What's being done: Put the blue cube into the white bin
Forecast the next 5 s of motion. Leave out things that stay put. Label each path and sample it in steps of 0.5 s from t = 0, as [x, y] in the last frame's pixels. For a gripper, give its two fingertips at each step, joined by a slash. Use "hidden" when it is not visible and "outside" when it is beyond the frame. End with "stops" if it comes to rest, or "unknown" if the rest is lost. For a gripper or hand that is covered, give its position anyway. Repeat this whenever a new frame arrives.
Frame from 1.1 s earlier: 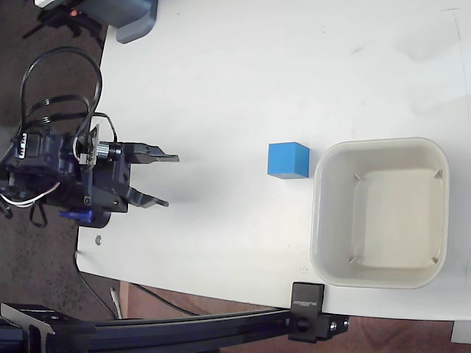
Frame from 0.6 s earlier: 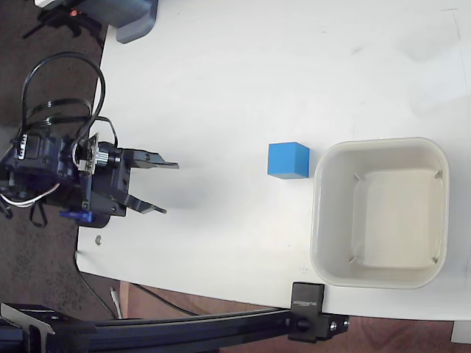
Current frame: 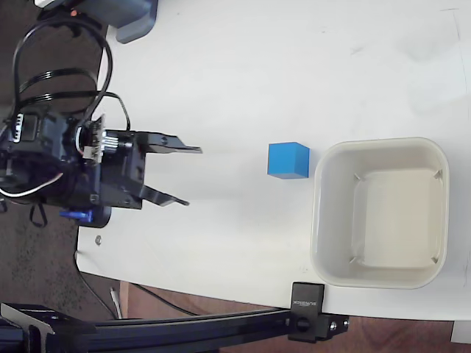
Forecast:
blue cube: [288, 160] [288, 160] [288, 160] [288, 160] [288, 159] [285, 155] [302, 159] [373, 189] [397, 200] stops
black robot gripper: [202, 151]/[188, 204] [259, 137]/[248, 189] [285, 132]/[277, 183] [295, 137]/[288, 186] [299, 138]/[297, 177] [296, 135]/[295, 174] [316, 134]/[316, 183] [373, 165]/[373, 223] [326, 169]/[318, 236] [218, 149]/[206, 206] [180, 147]/[171, 194]

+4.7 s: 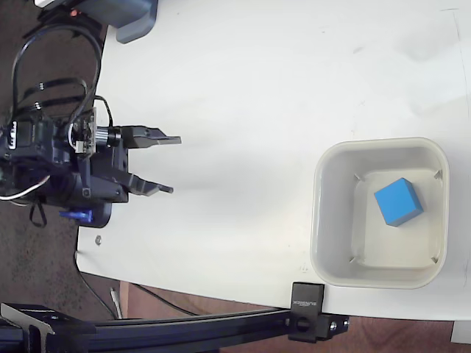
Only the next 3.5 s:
black robot gripper: [181, 140]/[173, 190] [179, 152]/[170, 197] [179, 159]/[168, 204] stops

